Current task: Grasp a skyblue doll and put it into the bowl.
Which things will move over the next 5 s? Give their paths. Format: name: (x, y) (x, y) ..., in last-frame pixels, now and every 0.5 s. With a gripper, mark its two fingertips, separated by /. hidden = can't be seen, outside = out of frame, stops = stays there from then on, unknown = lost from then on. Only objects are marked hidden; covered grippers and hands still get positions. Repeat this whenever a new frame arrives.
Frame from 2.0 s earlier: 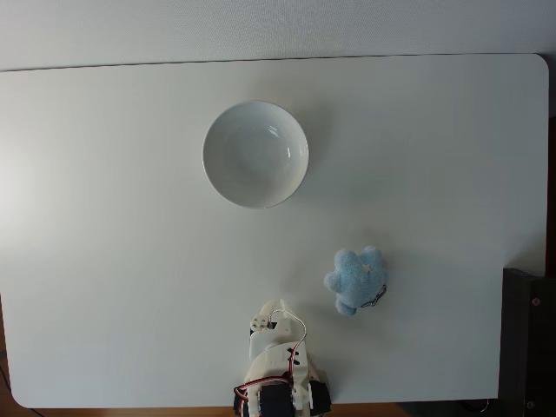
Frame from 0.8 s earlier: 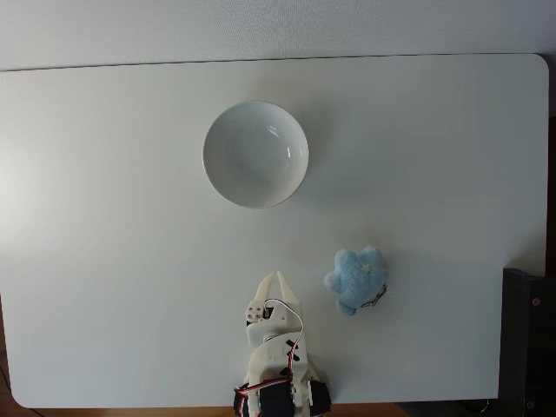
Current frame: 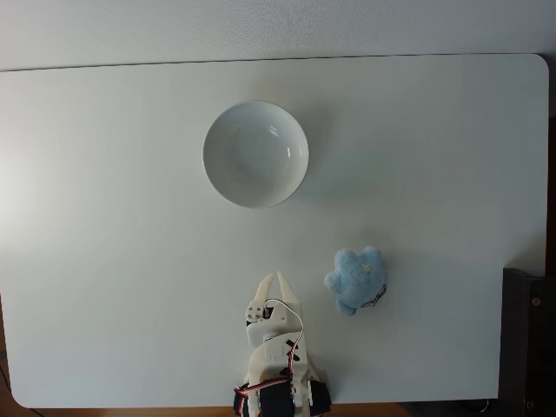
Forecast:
white robot gripper: (273, 273)/(279, 272) (273, 273)/(279, 272) (274, 272)/(280, 271) (286, 284)/(293, 282) (314, 308)/(322, 309) (336, 308)/(343, 312) (333, 287)/(372, 314) (356, 292)/(390, 327) (347, 279)/(386, 321) (336, 265)/(380, 313) (326, 254)/(377, 306)

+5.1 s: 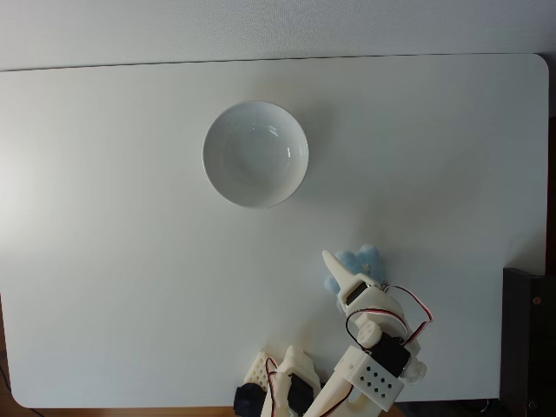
sky-blue plush doll: (356, 279) (349, 278) (352, 276) (354, 277) (367, 265) (373, 253) (343, 246) (296, 216) (266, 176) (249, 139) (246, 133)
white robot gripper: (324, 252)/(376, 304) (327, 246)/(370, 298) (337, 250)/(369, 294) (346, 257)/(369, 293) (362, 248)/(383, 276) (365, 238)/(392, 261) (326, 232)/(365, 250) (272, 202)/(317, 216) (242, 165)/(284, 174) (224, 134)/(262, 138) (224, 130)/(259, 132)

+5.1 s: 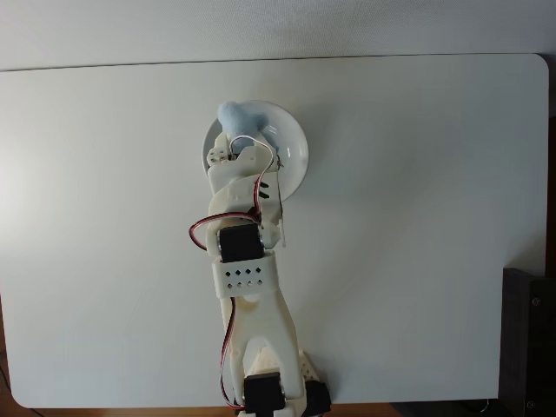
white robot gripper: (225, 131)/(260, 133) (201, 139)/(276, 130) (184, 146)/(279, 126) (185, 136)/(282, 114) (223, 158)/(281, 145) (261, 181)/(280, 176) (269, 218)/(280, 215) (270, 258)/(280, 256) (271, 290)/(280, 288) (270, 283)/(279, 282) (270, 278)/(278, 277)

